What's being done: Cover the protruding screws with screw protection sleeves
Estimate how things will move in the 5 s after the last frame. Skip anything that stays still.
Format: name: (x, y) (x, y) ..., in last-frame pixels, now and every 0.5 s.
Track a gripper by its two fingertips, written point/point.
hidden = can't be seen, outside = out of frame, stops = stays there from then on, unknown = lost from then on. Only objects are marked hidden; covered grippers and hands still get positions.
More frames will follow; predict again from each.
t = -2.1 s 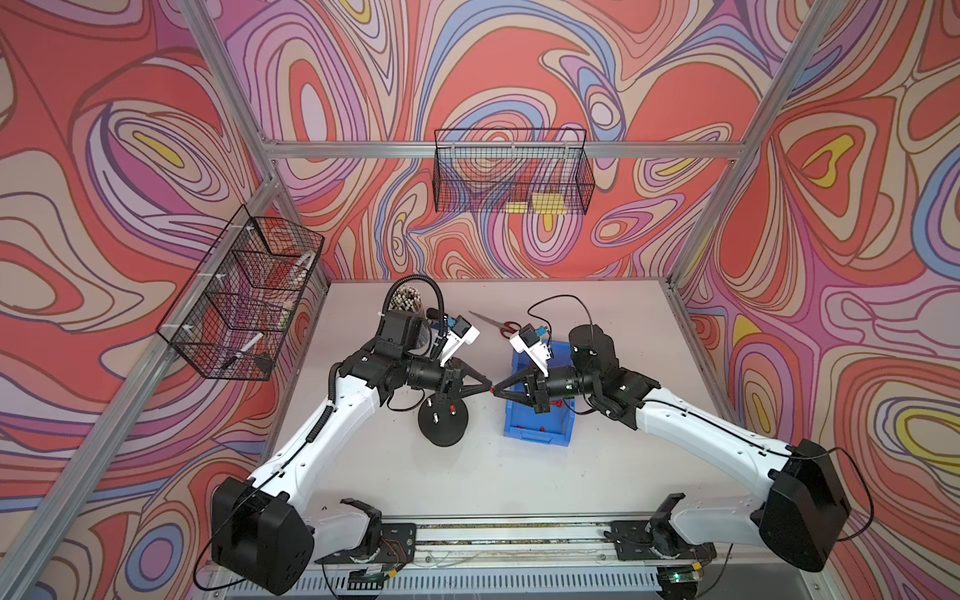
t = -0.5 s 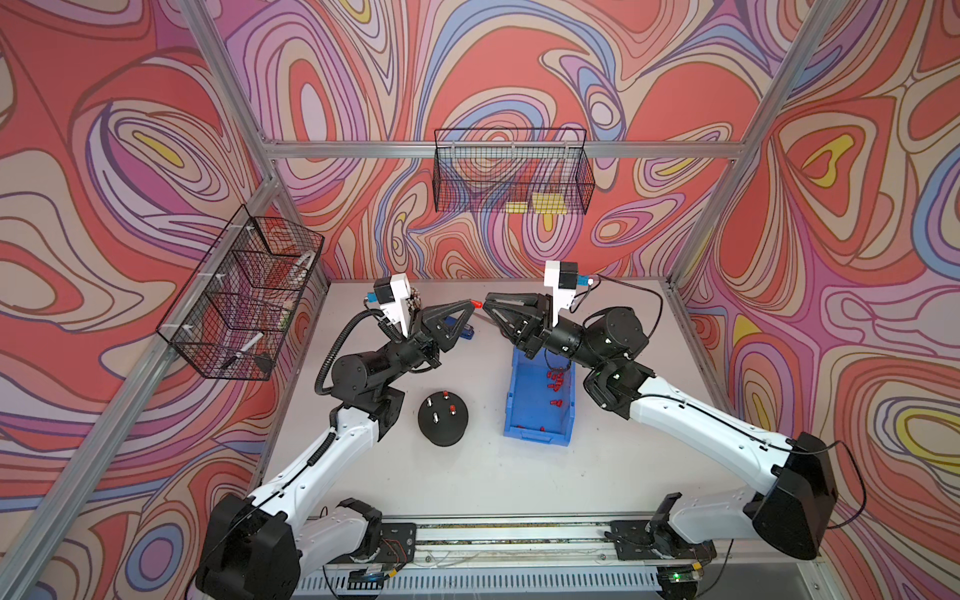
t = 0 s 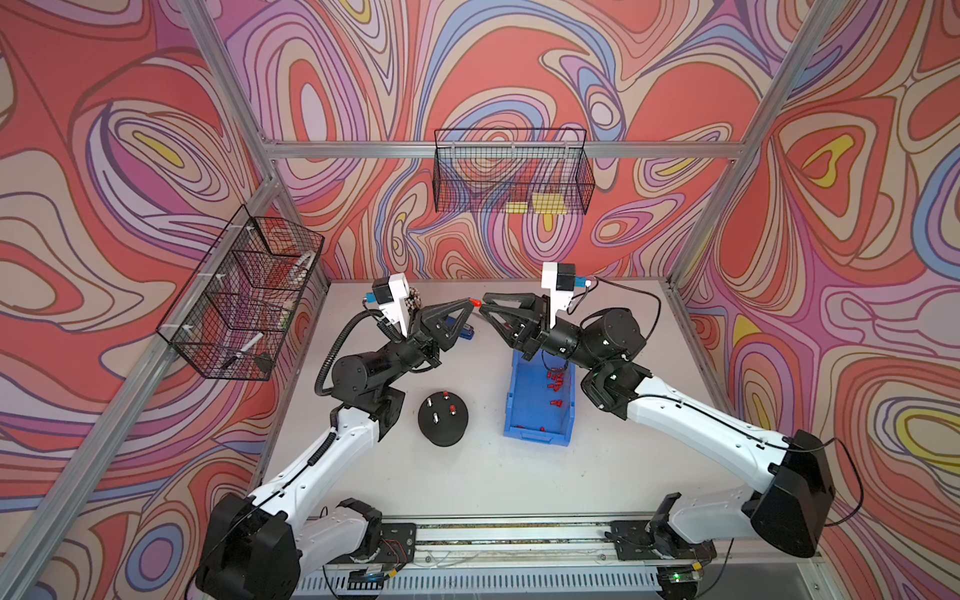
red screw sleeve: (475, 303) (478, 302) (478, 301) (478, 301) (472, 305) (445, 352) hidden (429, 399) stops
robot's left gripper: (472, 303)/(472, 304) (474, 302)/(475, 303) (474, 302)/(475, 302) (475, 302)/(475, 303) (470, 297)/(473, 309) (329, 301)/(376, 293) (312, 346)/(359, 330) stops
robot's right gripper: (481, 307)/(483, 298) (481, 306)/(483, 300) (482, 301)/(482, 301) (480, 301)/(481, 298) (478, 300)/(478, 300) (447, 347)/(447, 347) (437, 399)/(437, 399) (431, 396)/(431, 396) stops

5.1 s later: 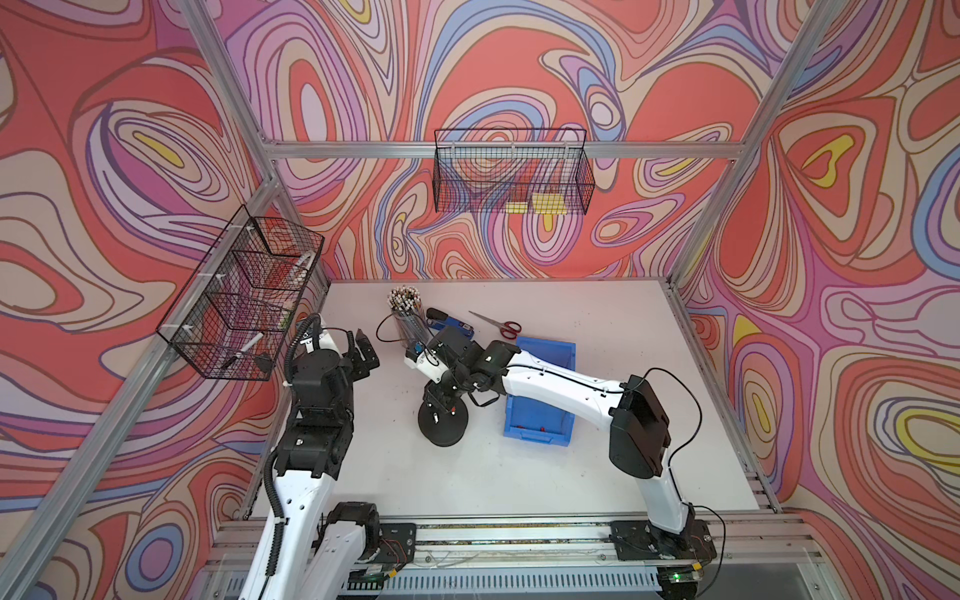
robot's left gripper: (313, 347)/(359, 331) (339, 339)/(381, 331) (413, 337)/(443, 346) stops
robot's right gripper: (425, 400)/(429, 395) (451, 387)/(455, 383) (537, 390)/(538, 390) (549, 398)/(554, 397) (547, 400)/(553, 398) (556, 403)/(562, 401) stops

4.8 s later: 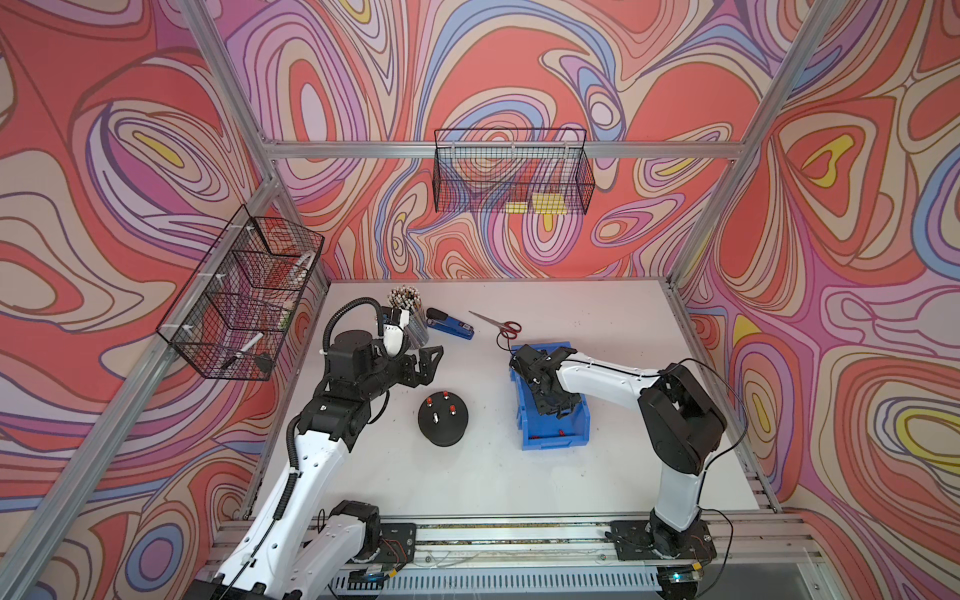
robot's right gripper: (555, 405)/(564, 402) (552, 405)/(563, 402) (552, 406)/(564, 402) (551, 406)/(560, 403) (542, 406)/(549, 405) (541, 402)/(548, 401) (544, 398)/(549, 398) (546, 402)/(552, 402) (544, 404)/(548, 403) (546, 402)/(546, 402) (545, 393)/(545, 393)

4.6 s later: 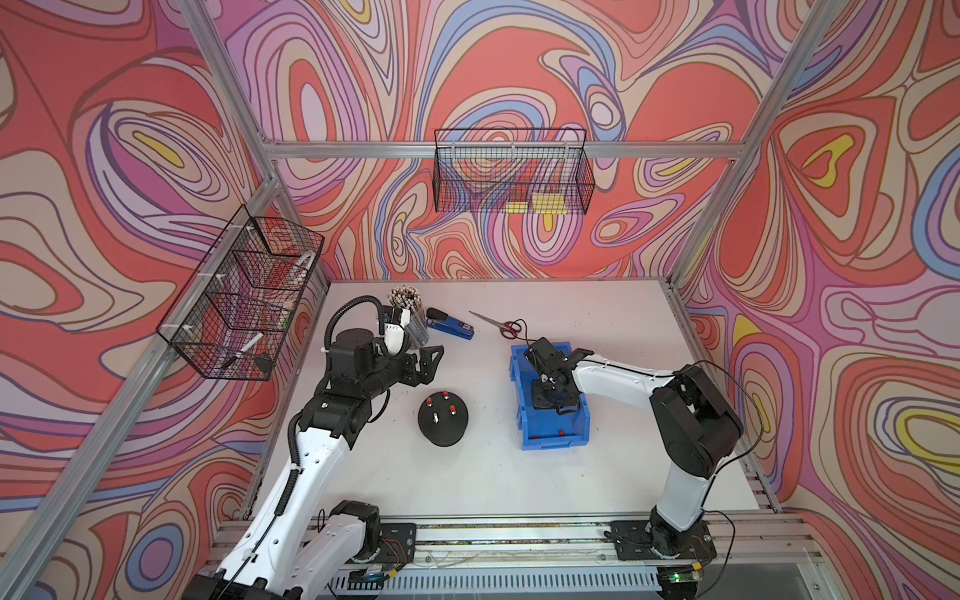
red screw sleeve: hidden hidden (517, 361) (487, 354) (481, 357) (480, 357) (479, 360) stops
robot's left gripper: (412, 342)/(443, 349) (421, 344)/(449, 352) (467, 356)/(482, 364) (473, 358)/(484, 364) stops
robot's right gripper: (546, 402)/(546, 402) (542, 387)/(542, 387) (514, 356)/(514, 356) (486, 354)/(486, 354) (483, 356)/(483, 356) stops

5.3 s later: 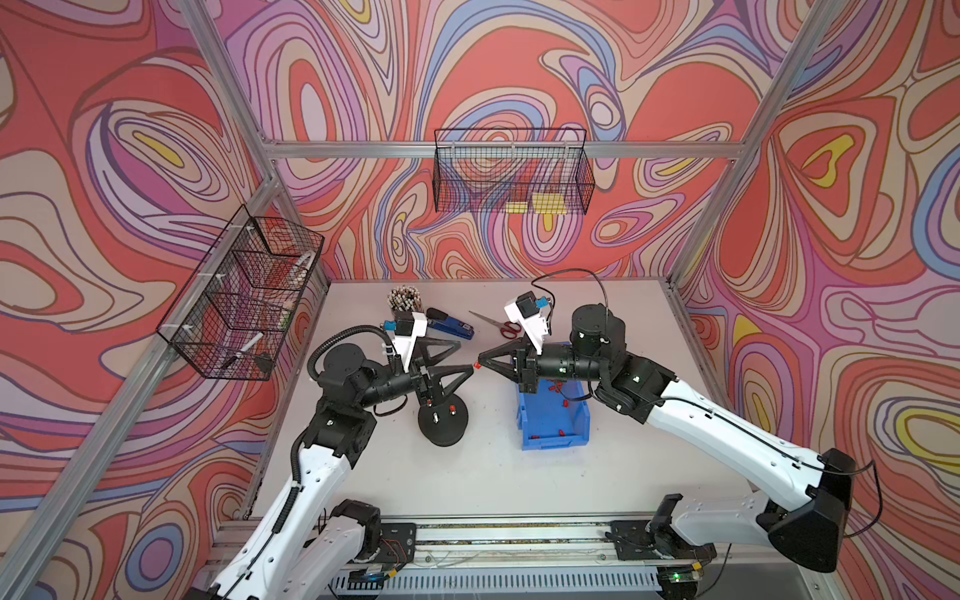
red screw sleeve: (477, 366) (468, 388) (461, 406) hidden hidden hidden hidden hidden hidden hidden hidden
robot's left gripper: (460, 345)/(473, 369) (369, 331)/(409, 330) (354, 336)/(395, 330) stops
robot's right gripper: (480, 359)/(480, 359) (462, 373)/(462, 373) (451, 403)/(451, 403) (438, 404)/(438, 404) (437, 409)/(437, 409) stops

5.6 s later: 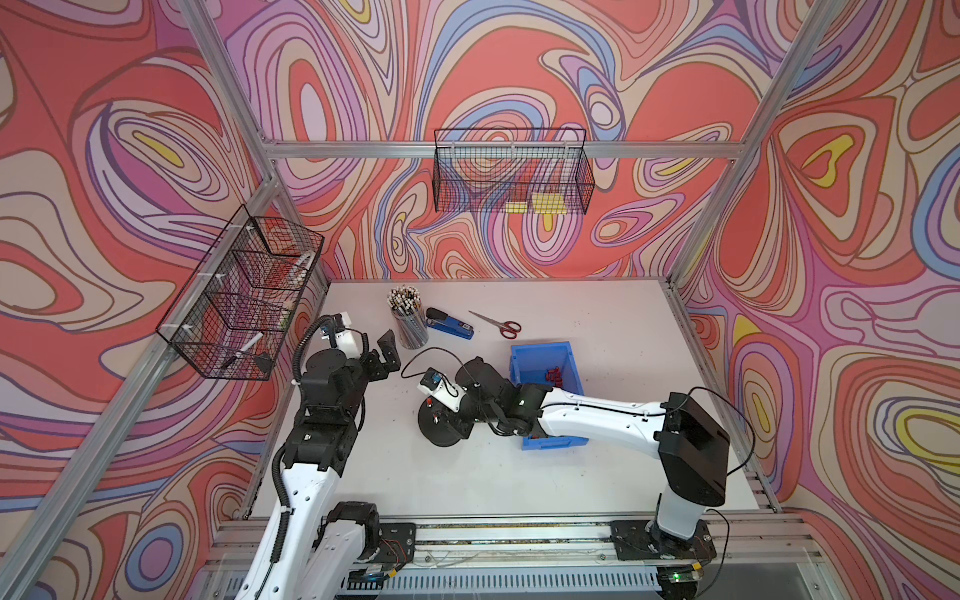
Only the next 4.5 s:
robot's left gripper: (349, 341)/(391, 332) (349, 341)/(391, 333) (349, 341)/(391, 332) (349, 341)/(391, 333) (349, 341)/(391, 333) (343, 363)/(380, 347) (347, 374)/(385, 368) (363, 364)/(400, 364) (373, 364)/(408, 364) (372, 362)/(408, 362)
robot's right gripper: (435, 412)/(435, 412) (433, 419)/(438, 409) (431, 415)/(436, 406) (432, 411)/(432, 411) (432, 416)/(432, 416) (527, 314)/(536, 311) (595, 342)/(605, 341) (600, 347)/(609, 347) (600, 349)/(608, 348) (611, 349)/(622, 349)

